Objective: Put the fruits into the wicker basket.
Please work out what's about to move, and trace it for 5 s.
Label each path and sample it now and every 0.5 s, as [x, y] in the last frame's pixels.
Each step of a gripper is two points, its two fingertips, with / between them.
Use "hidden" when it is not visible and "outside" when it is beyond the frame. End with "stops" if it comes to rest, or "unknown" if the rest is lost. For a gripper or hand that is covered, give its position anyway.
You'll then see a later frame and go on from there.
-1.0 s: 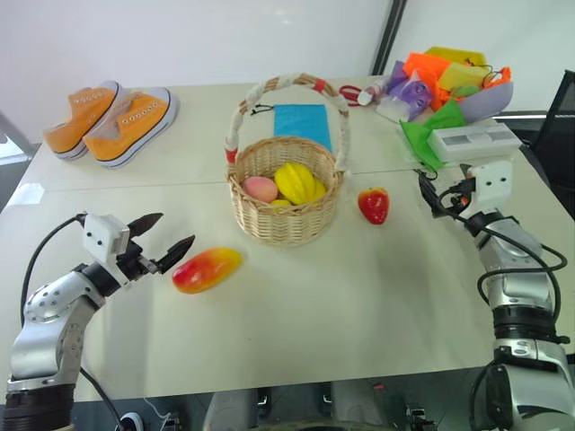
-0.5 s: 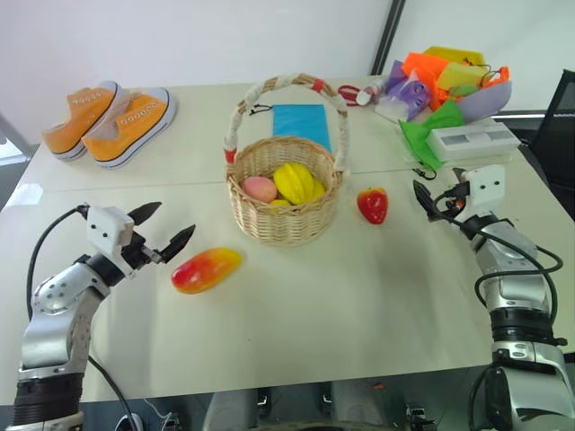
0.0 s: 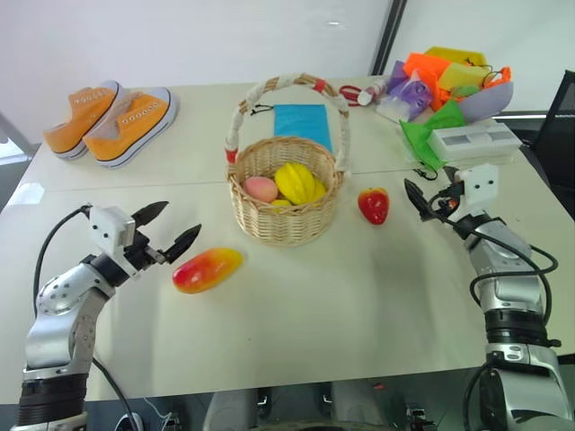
red-yellow apple: [374, 206] [374, 205] [374, 204] [375, 204] [356, 183] [303, 183] [290, 186] [289, 186] [289, 186] [293, 186] [298, 187]
red-yellow mango: [207, 270] [207, 270] [207, 270] [207, 270] [207, 270] [207, 270] [207, 270] [205, 265] [203, 257] [231, 207] [278, 167]
left gripper: [169, 202]/[201, 224] [190, 210]/[220, 240] [214, 222]/[239, 259] [237, 233]/[259, 278] [214, 218]/[240, 256] [199, 220]/[228, 251] [198, 234]/[226, 265] [199, 245]/[223, 274] [196, 249]/[219, 268] [220, 196]/[251, 215] [266, 149]/[302, 169]
right gripper: [404, 179]/[444, 166] [389, 184]/[424, 172] [374, 194]/[405, 182] [360, 204]/[386, 191] [339, 198]/[361, 170] [287, 187]/[311, 157] [322, 259]/[328, 213] [337, 280]/[336, 226] [338, 274]/[338, 220] [337, 243]/[347, 195] [338, 208]/[358, 166]

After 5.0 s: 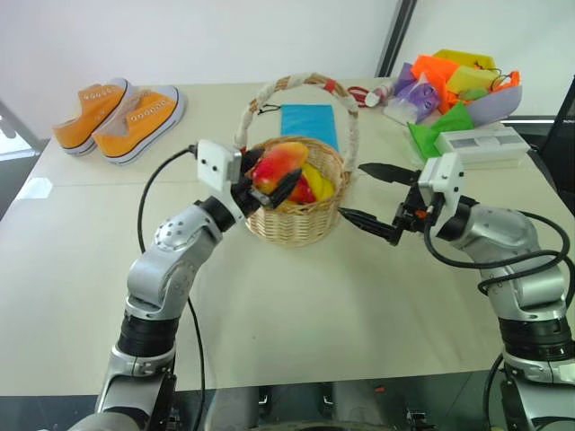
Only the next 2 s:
red-yellow apple: [298, 187] [298, 187] [292, 187] [325, 185] [444, 199]
red-yellow mango: [278, 167] [267, 167] [264, 166] [290, 166] [410, 169]
wicker basket: [285, 180] [285, 180] [285, 180] [321, 173] [442, 187]
pink peach: [260, 189] [260, 189] [260, 189] [293, 189] [406, 193]
yellow banana bunch: [299, 184] [299, 184] [305, 183] [332, 177] [450, 192]
left gripper: [266, 149]/[302, 169] [226, 159]/[261, 189] [183, 199]/[212, 235] [196, 195]/[226, 229] [241, 185]/[266, 221]
right gripper: [338, 208]/[358, 166] [346, 192]/[371, 157] [329, 150]/[360, 131] [371, 134]/[389, 130] [506, 184]/[517, 164]

